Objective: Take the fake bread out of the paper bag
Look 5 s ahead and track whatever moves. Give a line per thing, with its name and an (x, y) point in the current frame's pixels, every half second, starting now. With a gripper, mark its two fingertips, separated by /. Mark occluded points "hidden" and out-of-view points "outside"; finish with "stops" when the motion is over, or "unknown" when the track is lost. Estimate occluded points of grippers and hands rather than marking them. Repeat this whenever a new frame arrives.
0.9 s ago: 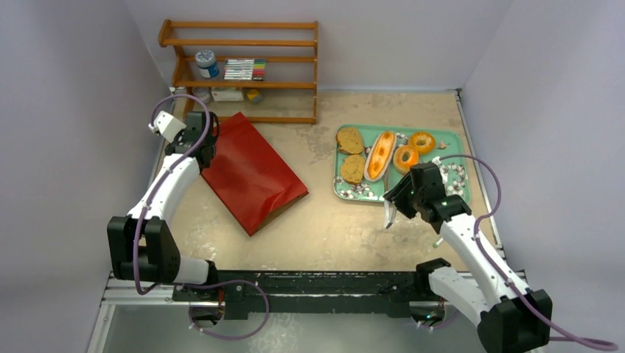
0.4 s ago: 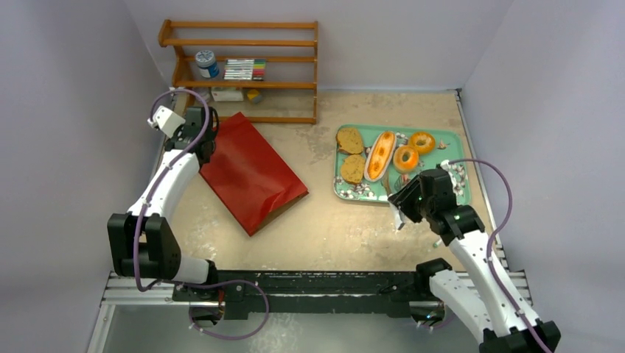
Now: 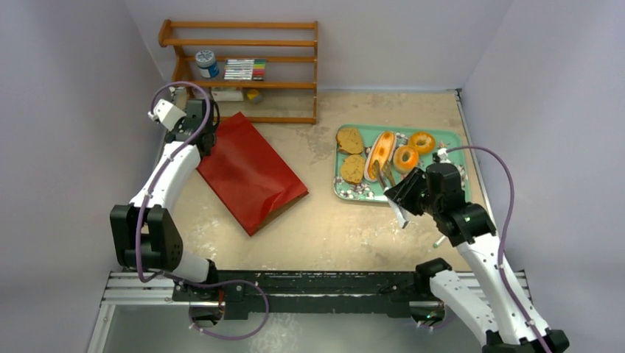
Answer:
metal tongs: (393, 194) (334, 211) (316, 228) (305, 237) (303, 230) (307, 213) (300, 207) (292, 202) stops
robot's left gripper: (193, 146)/(203, 132) (180, 154)/(188, 140) (177, 156)/(185, 142) (177, 156)/(185, 142) (178, 158)/(186, 145) (178, 158)/(187, 144) (180, 165)/(189, 152) (180, 170)/(188, 156) (181, 156)/(192, 140) (209, 146)/(226, 136) (217, 150)/(236, 142)
robot's right gripper: (386, 193)/(393, 197) (319, 217)/(327, 215) (306, 236)/(314, 232) (305, 242)/(313, 238) (300, 239)/(307, 236) (303, 216)/(310, 214) (288, 196)/(295, 193) (283, 203)/(303, 195) (301, 185)/(329, 179) (409, 136)/(437, 150) (435, 141)/(462, 159)

